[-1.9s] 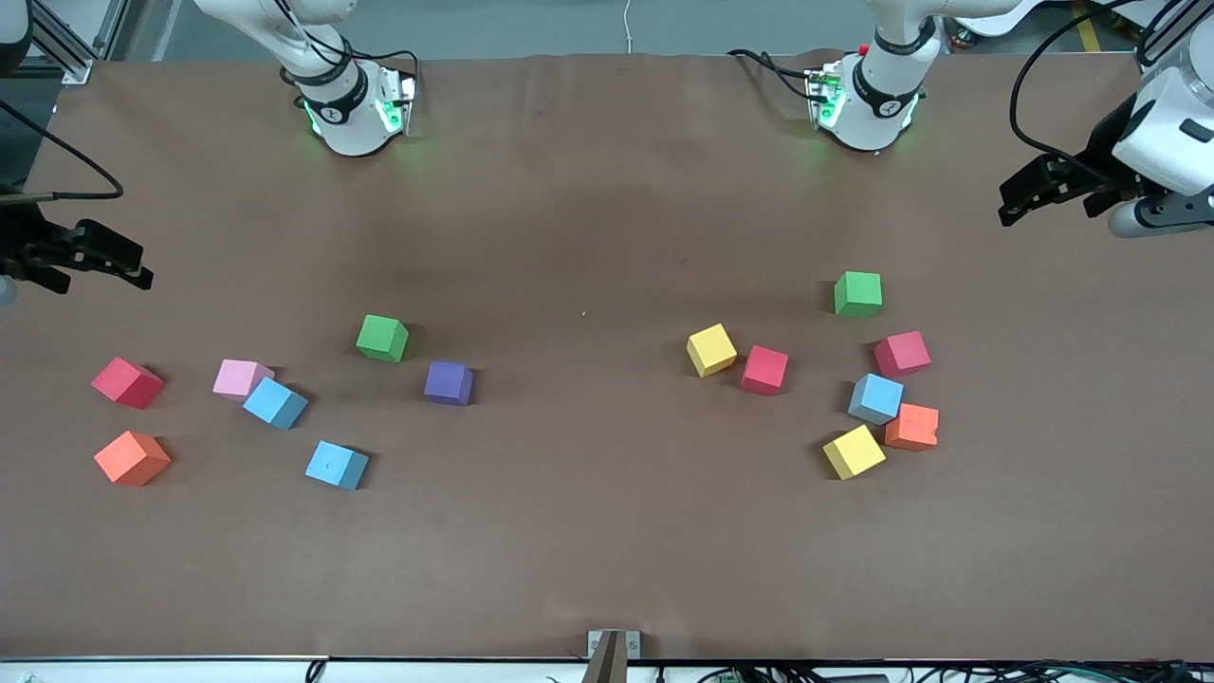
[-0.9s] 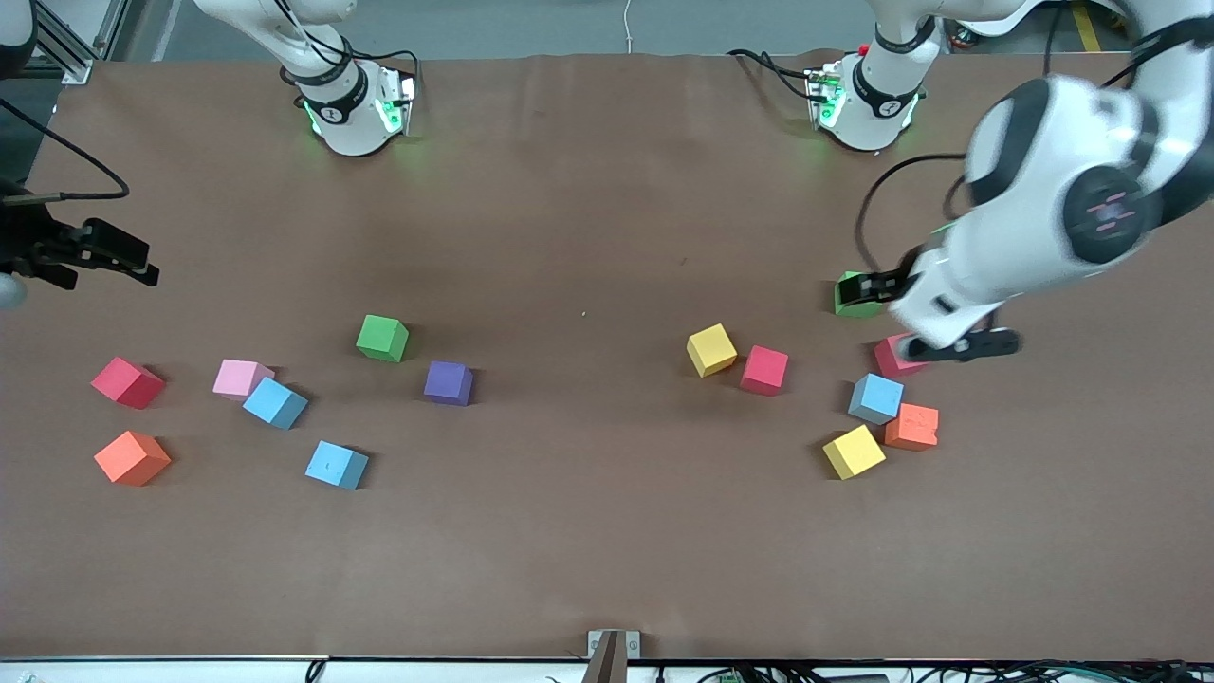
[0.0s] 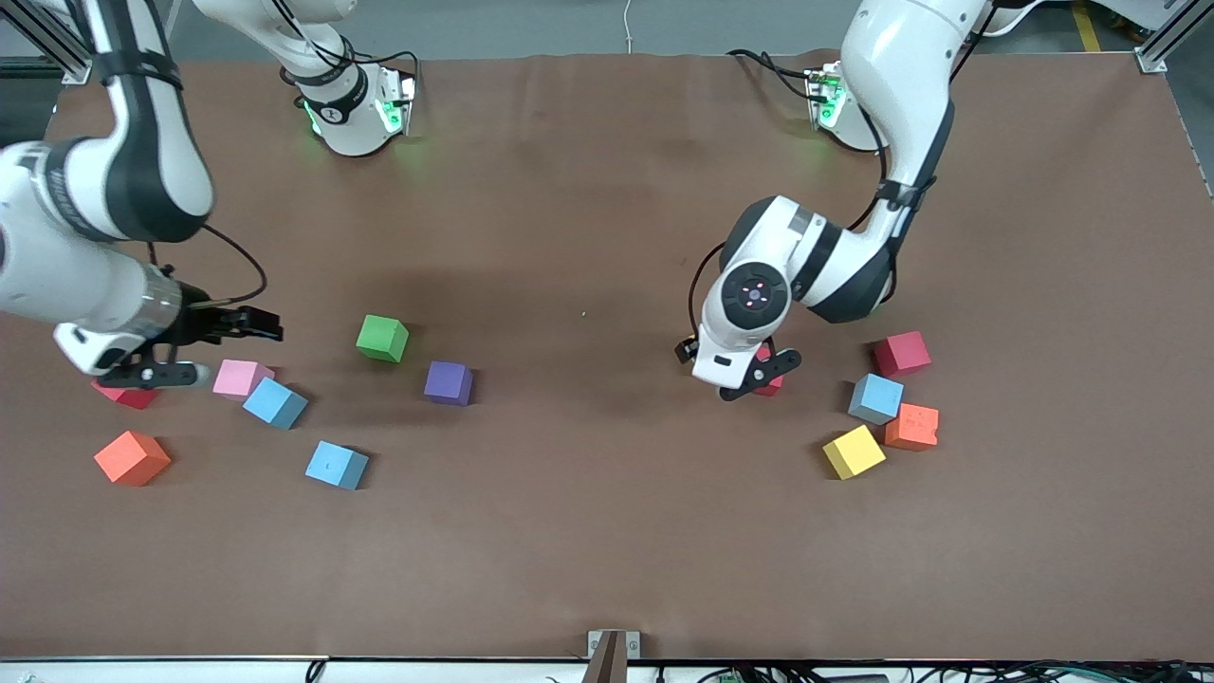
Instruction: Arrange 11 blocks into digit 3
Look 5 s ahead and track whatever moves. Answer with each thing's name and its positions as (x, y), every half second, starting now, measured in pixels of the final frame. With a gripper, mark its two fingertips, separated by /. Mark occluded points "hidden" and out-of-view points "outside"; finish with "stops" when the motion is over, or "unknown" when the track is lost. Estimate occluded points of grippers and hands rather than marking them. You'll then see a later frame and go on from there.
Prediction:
yellow cube: hidden (711, 349) hidden hidden hidden (605, 230) (605, 230) hidden (605, 230) stops
green cube: (381, 338) (381, 338) (381, 338) (381, 338) (381, 338) (381, 338) (381, 339) (380, 332) (421, 281) (495, 261) (541, 246)
robot's left gripper: (694, 352)/(741, 327) (694, 361)/(738, 337) (697, 359)/(727, 343) (662, 334)/(689, 323) (593, 252)/(620, 247) (591, 229)/(617, 228) (591, 229)/(621, 228) (579, 246)/(628, 239) (687, 355)/(732, 328) (740, 392)/(772, 354) (763, 400)/(782, 355)
robot's right gripper: (223, 338)/(280, 335) (319, 336)/(371, 332) (341, 340)/(390, 338) (350, 332)/(398, 332) (358, 327)/(405, 328) (358, 333)/(404, 334) (364, 339)/(392, 340) (365, 329)/(389, 335) (397, 269)/(417, 288) (490, 242)/(501, 264) (545, 230)/(549, 254)

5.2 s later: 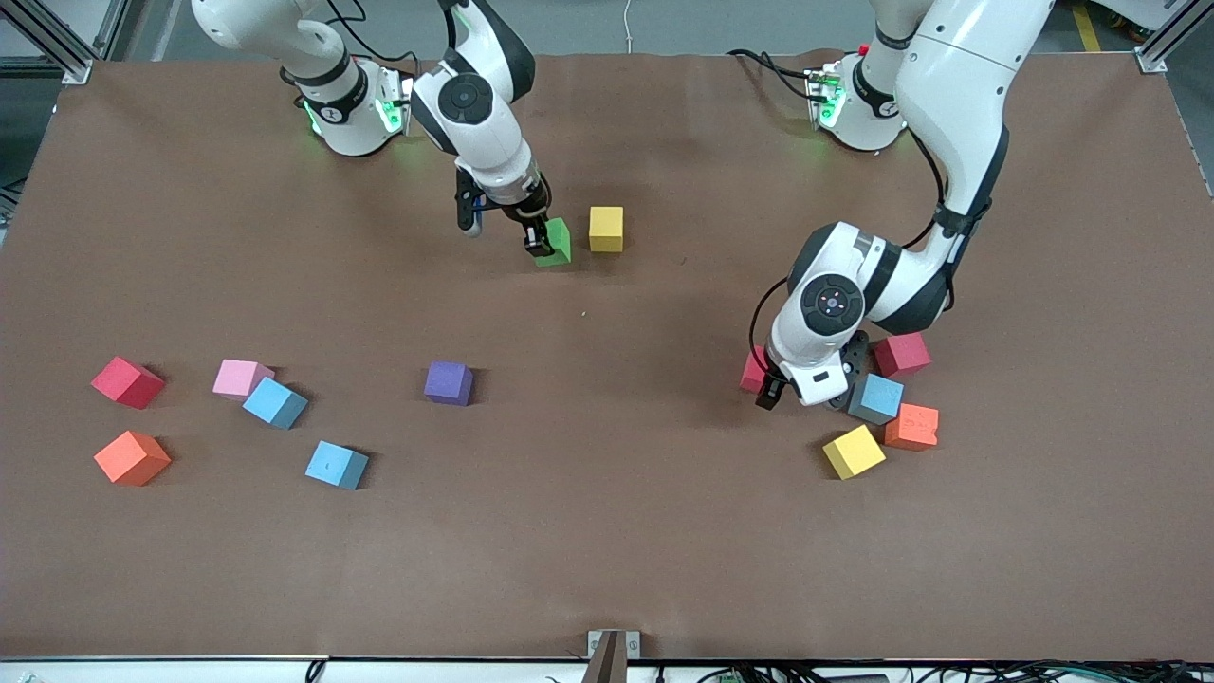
green cube: (550, 241) (557, 231) (561, 226) stops
red cube: (764, 370) (764, 370) (763, 361) (750, 332) (709, 281) (692, 253) (688, 249) (685, 247) (688, 240) (690, 232) (687, 225)
robot's left gripper: (764, 395)/(782, 349) (764, 392)/(778, 352) (776, 387)/(783, 358) (753, 348)/(756, 318) (717, 298)/(717, 269) (697, 262)/(698, 233) (691, 264)/(693, 235) (692, 262)/(693, 234) (695, 259)/(697, 231) (695, 243)/(697, 216) (697, 238)/(698, 210)
robot's right gripper: (547, 228)/(549, 252) (550, 221)/(549, 246) (562, 209)/(562, 232) (562, 213)/(562, 237) (569, 214)/(569, 238) (570, 214)/(571, 237) (570, 206)/(571, 247) (569, 202)/(571, 244) (554, 187)/(558, 232) (448, 278)/(468, 319) (415, 356)/(459, 377)

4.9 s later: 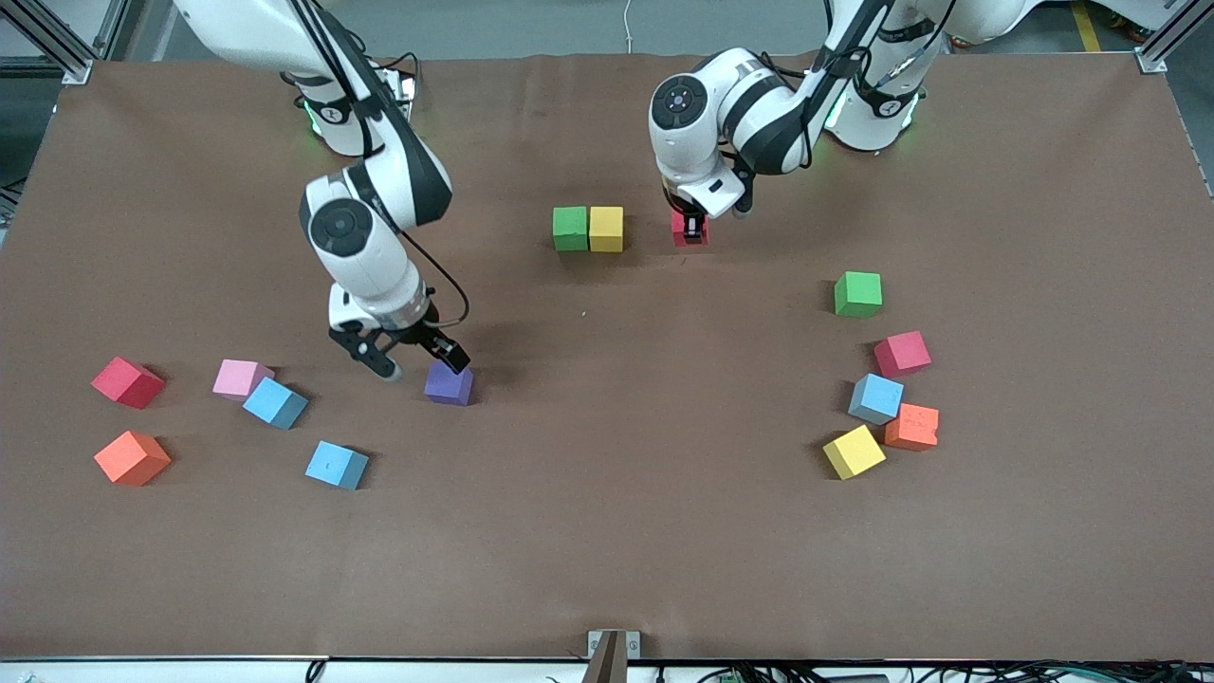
red cube: (689, 224) (683, 227) (676, 229) (661, 228) (652, 228) (647, 229) (642, 229) stops
purple cube: (448, 383) (448, 383) (448, 383) (448, 383) (452, 379) (462, 369) (472, 359) (478, 353) (481, 352) (511, 333) (540, 302)
robot's left gripper: (696, 236)/(697, 209) (700, 244)/(700, 217) (681, 239)/(680, 213) (665, 237)/(665, 212) (654, 239)/(654, 214) (650, 244)/(650, 219) (646, 244)/(646, 219) (642, 245)/(643, 220) (640, 247)/(641, 218) (637, 240)/(640, 198) (699, 296)/(702, 249)
robot's right gripper: (419, 342)/(458, 369) (402, 372)/(450, 382) (419, 371)/(469, 375) (423, 376)/(471, 378) (429, 386)/(459, 388) (443, 371)/(470, 374) (464, 349)/(492, 352) (466, 348)/(494, 351) (468, 347)/(496, 350) (499, 326)/(527, 328) (525, 303)/(552, 306)

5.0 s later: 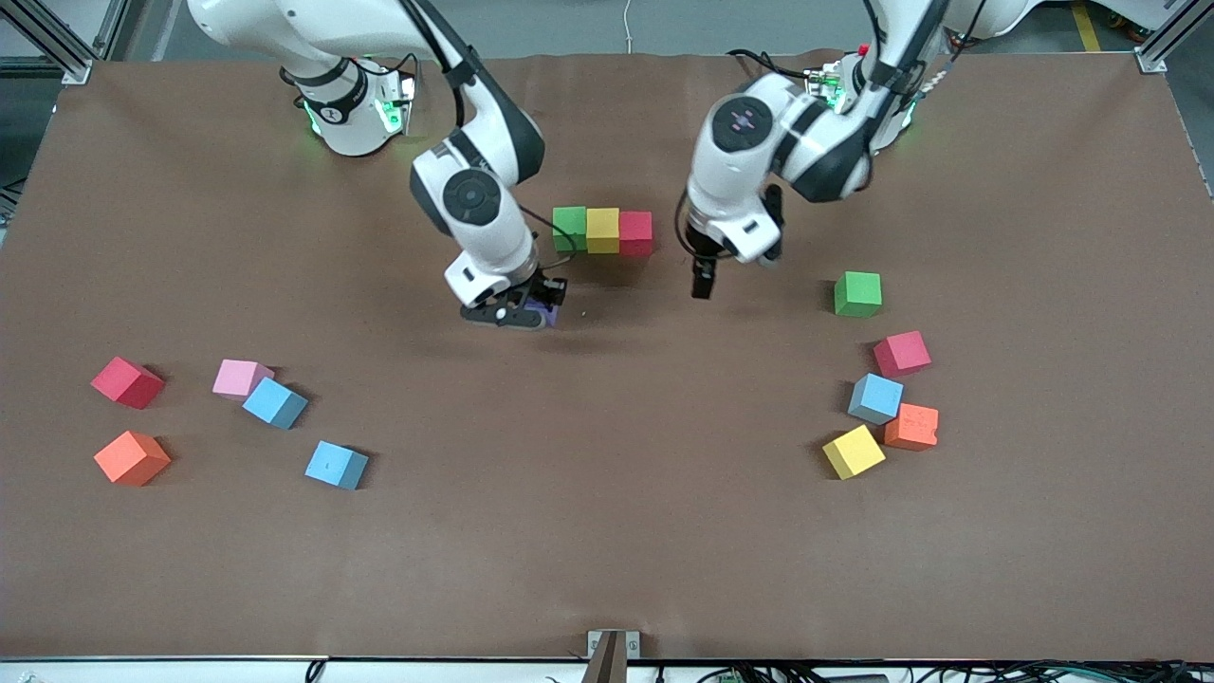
purple cube: (539, 304) (565, 268) stops
robot's left gripper: (695, 292)/(698, 245) (781, 360)/(785, 311) (848, 443)/(852, 391) (859, 482)/(881, 436) (848, 472)/(888, 440) (840, 473)/(880, 443) (849, 475)/(890, 447) (847, 479)/(886, 451) (840, 478)/(878, 449) stops
robot's right gripper: (522, 305)/(549, 307) (554, 269)/(581, 271) (555, 265)/(581, 267) (557, 260)/(582, 261) (557, 256)/(583, 257) (556, 257)/(582, 257) (554, 256)/(581, 257) (544, 253)/(590, 254) (542, 254)/(589, 255) (480, 289)/(529, 302) (307, 394)/(355, 415)

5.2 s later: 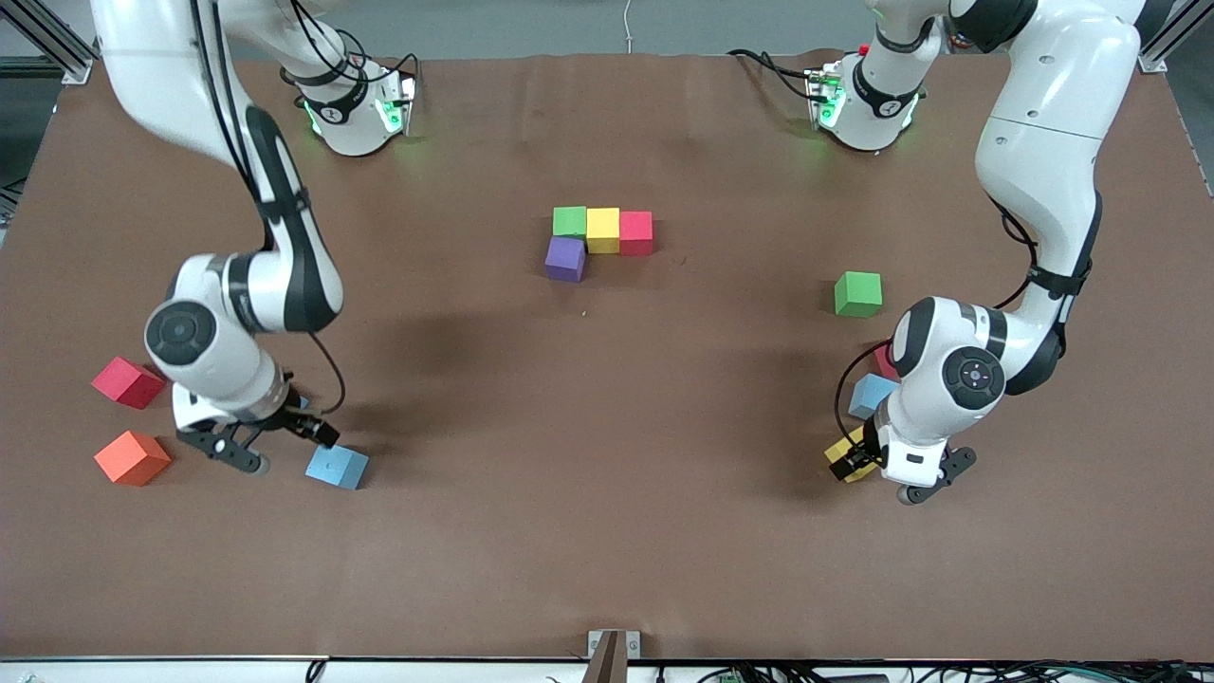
blue cube: (336, 465) (336, 465) (336, 465) (336, 465) (341, 464) (429, 413) (524, 354) (556, 320) (565, 299) (564, 290) (563, 285)
yellow cube: (856, 453) (856, 453) (857, 453) (850, 448) (834, 428) (829, 412) (819, 398) (795, 389) (756, 372) (716, 351) (690, 340)
robot's left gripper: (840, 471)/(876, 445) (843, 470)/(874, 448) (849, 467)/(872, 450) (844, 462)/(867, 443) (828, 443)/(851, 423) (823, 425)/(845, 402) (815, 414)/(835, 389) (793, 405)/(813, 381) (751, 386)/(767, 359) (710, 363)/(722, 335) (692, 356)/(698, 326)
robot's right gripper: (280, 422)/(327, 444) (294, 455)/(338, 478) (296, 457)/(342, 475) (312, 456)/(355, 470) (324, 461)/(354, 469) (404, 409)/(437, 415) (520, 345)/(553, 347) (542, 314)/(573, 315) (550, 298)/(580, 299) (550, 283)/(580, 283) (548, 281)/(578, 281)

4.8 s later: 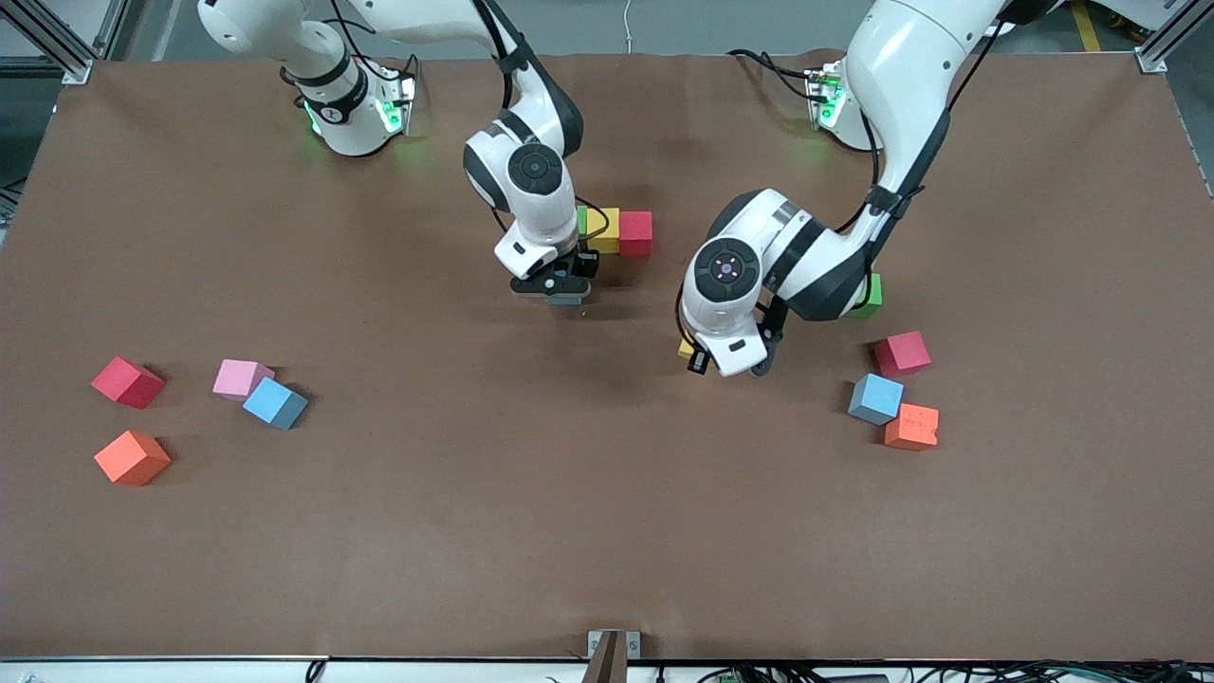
yellow cube: (702, 343) (675, 336) (664, 339) (635, 319) (614, 303) (607, 292) (602, 290) stops
robot's left gripper: (700, 357)/(710, 329) (677, 350)/(682, 321) (665, 355)/(667, 326) (637, 331)/(638, 303) (618, 314)/(618, 288) (609, 302)/(610, 277) (602, 294)/(605, 269) (597, 296)/(599, 272) (597, 297)/(600, 271) (598, 305)/(602, 264) (657, 349)/(653, 303)
robot's right gripper: (549, 281)/(579, 281) (545, 281)/(580, 281) (537, 283)/(585, 283) (477, 304)/(528, 314) (317, 358)/(358, 387) (240, 366)/(276, 400) (258, 370)/(292, 403) (261, 371)/(295, 404) (268, 377)/(299, 407) (267, 389)/(291, 410) (275, 395)/(298, 411)

